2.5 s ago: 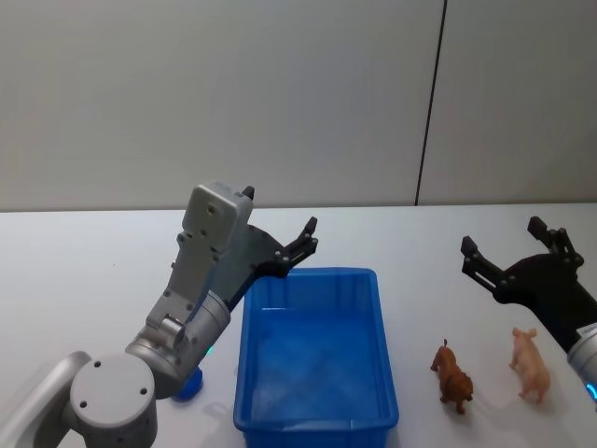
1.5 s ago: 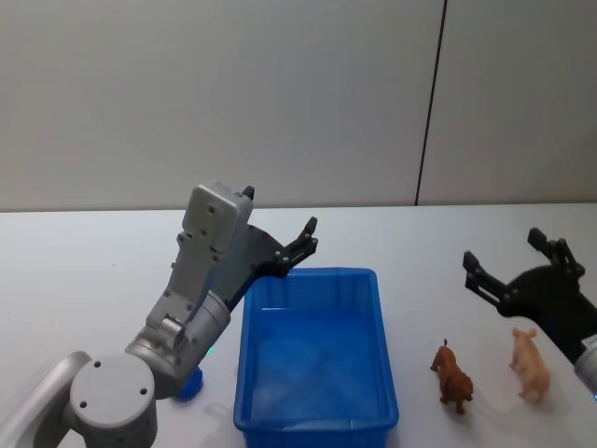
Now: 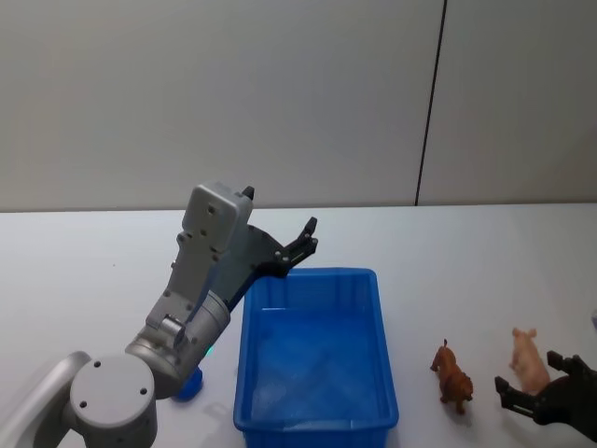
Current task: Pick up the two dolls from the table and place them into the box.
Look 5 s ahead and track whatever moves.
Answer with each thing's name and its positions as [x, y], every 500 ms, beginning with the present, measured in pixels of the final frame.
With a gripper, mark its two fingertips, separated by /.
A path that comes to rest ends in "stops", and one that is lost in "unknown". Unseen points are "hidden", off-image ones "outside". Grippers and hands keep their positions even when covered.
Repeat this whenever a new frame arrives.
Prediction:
pink toy pig: [530, 365] [526, 363] [523, 353] [507, 322] [455, 285] [384, 288] [366, 328] [348, 368] [333, 399] stops
robot's right gripper: [499, 385]/[548, 360] [501, 392]/[541, 373] [517, 382]/[536, 374] [499, 347]/[518, 337] [451, 316]/[469, 302] [388, 323]/[403, 305] [316, 365]/[337, 332] [313, 381]/[346, 328] [366, 374]/[404, 326] [414, 381]/[453, 339] [430, 405]/[469, 367]

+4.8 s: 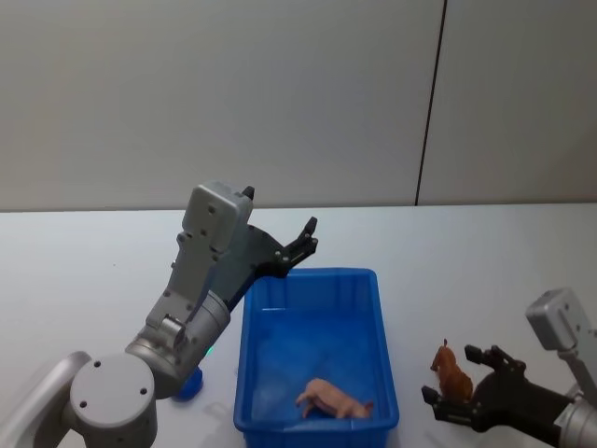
pink toy pig: [333, 399] [333, 399] [333, 399] [333, 399] [333, 399] [318, 401] [309, 402] stops
brown toy lion: [452, 377] [452, 377] [450, 374] [435, 357] [399, 323] [355, 327] [333, 336] [326, 336] stops
robot's left gripper: [250, 188]/[310, 219] [250, 188]/[310, 219] [250, 188]/[310, 219] [250, 188]/[310, 219] [250, 188]/[310, 219] [250, 188]/[310, 219] [250, 188]/[310, 219] [250, 188]/[310, 219] [249, 189]/[309, 219] [205, 206]/[266, 234] [148, 256]/[211, 280]
robot's right gripper: [426, 395]/[466, 355] [432, 414]/[472, 375] [441, 402]/[467, 379] [439, 381]/[457, 365] [398, 346]/[415, 325] [345, 341]/[363, 312] [327, 354]/[360, 300] [367, 351]/[402, 298] [411, 357]/[449, 308] [424, 359]/[462, 311] [428, 359]/[466, 312]

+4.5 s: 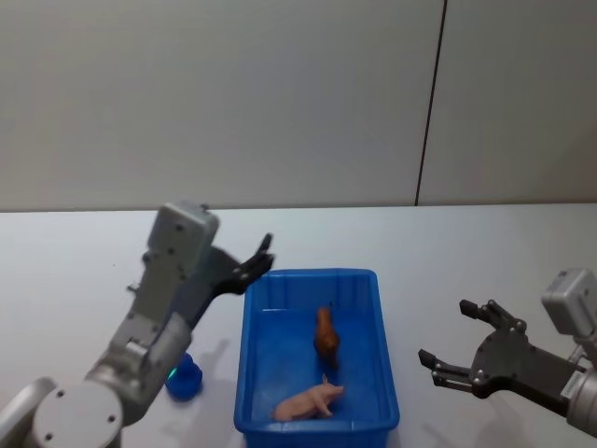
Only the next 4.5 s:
round blue toy: [184, 377] [184, 377] [184, 377] [184, 377] [184, 376] [184, 373] [192, 367] [231, 353] [270, 339] [300, 329]
robot's left gripper: [205, 206]/[266, 234] [148, 256]/[211, 280] [143, 297]/[202, 322] [156, 331]/[209, 355] [163, 346]/[213, 369] [174, 354]/[206, 369] [182, 346]/[206, 357] [208, 282]/[227, 293] [258, 227]/[291, 248] [264, 205]/[317, 239]

